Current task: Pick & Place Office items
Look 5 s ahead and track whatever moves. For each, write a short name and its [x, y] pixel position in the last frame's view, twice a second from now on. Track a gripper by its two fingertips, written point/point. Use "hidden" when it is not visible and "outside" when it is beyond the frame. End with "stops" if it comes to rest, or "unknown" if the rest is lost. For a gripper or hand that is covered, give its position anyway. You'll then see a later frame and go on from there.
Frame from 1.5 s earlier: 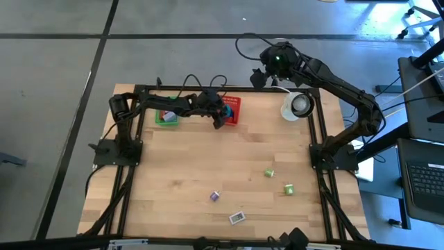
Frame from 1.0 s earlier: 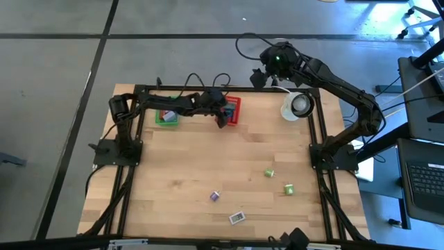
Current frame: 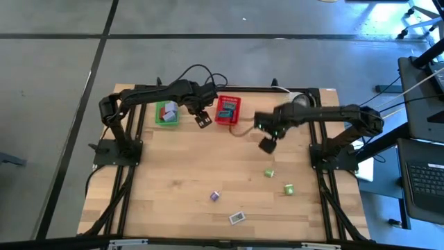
small green cylinder: [269, 173] hidden hidden hidden hidden hidden hidden hidden hidden hidden [248, 96]
robot's left gripper: [198, 110]/[202, 118] [196, 107]/[200, 114] [196, 107]/[200, 114] [196, 108]/[201, 114] [199, 107]/[204, 113] [199, 107]/[204, 113] [199, 106]/[204, 113] [200, 106]/[204, 113] [200, 106]/[204, 113] [201, 97]/[206, 104] [205, 94]/[209, 101]
robot's right gripper: [268, 144]/[276, 134] [267, 172]/[269, 161] [267, 177]/[269, 165] [271, 177]/[274, 166] [270, 174]/[271, 170] [268, 173]/[270, 169] [263, 172]/[268, 162] [261, 171]/[265, 160] [262, 170]/[264, 164] [261, 156]/[263, 152] [244, 98]/[247, 94]

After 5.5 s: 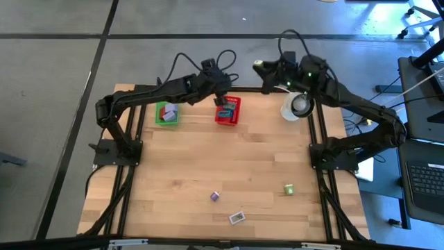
small green cylinder: [258, 65] [255, 62] [245, 68] [242, 70] [243, 70] [243, 70] [242, 71] hidden hidden hidden hidden
robot's left gripper: [224, 72]/[227, 81] [234, 58]/[240, 72] [238, 60]/[243, 77] [239, 61]/[243, 77] [241, 67]/[244, 76] [241, 67]/[244, 75] [241, 68]/[244, 75] [226, 72]/[229, 79] [179, 84]/[184, 89] [161, 97]/[166, 100] [159, 98]/[165, 100]
robot's right gripper: [253, 66]/[257, 63] [251, 63]/[253, 61] [239, 69]/[240, 68] [238, 72]/[238, 70] [238, 73]/[238, 72] [238, 73]/[238, 72] [242, 68]/[242, 66] [251, 65]/[252, 64] [251, 68]/[254, 67] [251, 73]/[255, 71] [251, 73]/[255, 70]

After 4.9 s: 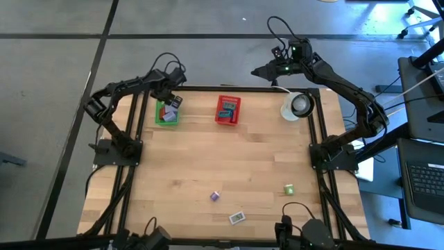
robot's left gripper: [159, 98]/[165, 101] [158, 96]/[166, 100] [164, 94]/[171, 98] [181, 101]/[187, 104] [189, 118]/[195, 122] [192, 129]/[197, 133] [192, 143]/[198, 146] stops
robot's right gripper: [251, 73]/[255, 70] [251, 73]/[255, 70] [247, 77]/[251, 75] [235, 96]/[236, 90] [231, 109]/[234, 102] [264, 137]/[272, 126] [276, 161]/[287, 153] [282, 179]/[294, 175] [281, 190]/[294, 187] [285, 189]/[293, 187] [270, 183]/[276, 180]

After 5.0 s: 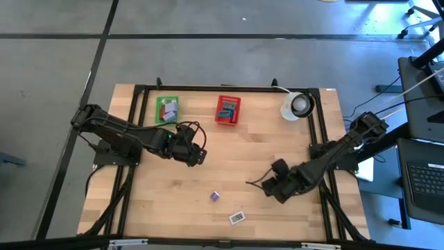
small green cylinder: hidden [243, 139] [234, 120] [230, 110] [229, 107] [228, 104] [228, 103] [227, 102] [218, 103] [203, 104] [194, 104]
robot's left gripper: [192, 144]/[198, 147] [193, 140]/[198, 143] [198, 126]/[205, 132] [215, 101]/[223, 112] [224, 96]/[230, 109] [227, 100]/[231, 110] [228, 102]/[232, 112] [227, 101]/[232, 111] [228, 101]/[232, 110] [214, 96]/[219, 104] [170, 100]/[175, 106]
robot's right gripper: [270, 183]/[276, 180] [238, 142]/[243, 137] [227, 127]/[230, 120] [227, 109]/[231, 104] [224, 107]/[227, 101] [224, 107]/[227, 102] [223, 108]/[227, 102] [229, 106]/[233, 97] [250, 110]/[254, 99] [261, 101]/[271, 90] [262, 100]/[271, 89]

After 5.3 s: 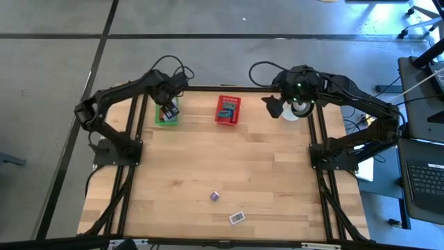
robot's left gripper: [160, 100]/[165, 107] [159, 104]/[163, 111] [158, 104]/[161, 110] [158, 103]/[162, 111] [162, 102]/[167, 110] [190, 119]/[196, 127] [205, 162]/[213, 173] [211, 188]/[216, 200] [210, 188]/[217, 199] [212, 190]/[216, 197] [214, 188]/[217, 193]
robot's right gripper: [262, 99]/[272, 87] [263, 97]/[273, 85] [263, 97]/[273, 85] [263, 96]/[273, 85] [262, 97]/[273, 86] [260, 104]/[269, 93] [259, 115]/[267, 102] [259, 121]/[266, 108] stops

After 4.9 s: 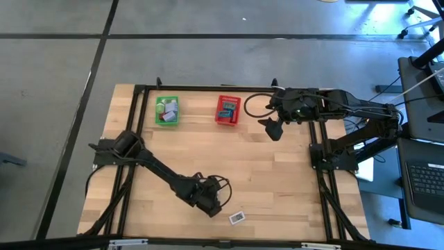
small purple cylinder: hidden hidden [217, 139] [206, 121] [195, 104] [177, 101] hidden hidden [167, 112] stops
robot's left gripper: [213, 190]/[216, 195] [221, 165]/[224, 171] [228, 146]/[231, 154] [235, 126]/[238, 135] [203, 99]/[207, 105] [163, 103]/[169, 106] [164, 107]/[169, 109] [163, 107]/[168, 109] [162, 107]/[169, 110] [172, 96]/[179, 99] [189, 102]/[195, 104]
robot's right gripper: [259, 122]/[267, 108] [259, 122]/[267, 108] [260, 118]/[269, 104] [260, 118]/[269, 104] [261, 119]/[269, 106] [252, 118]/[260, 105] [245, 105]/[254, 92] [242, 104]/[252, 93] [238, 108]/[247, 96] [237, 110]/[245, 99] [241, 137]/[243, 123]

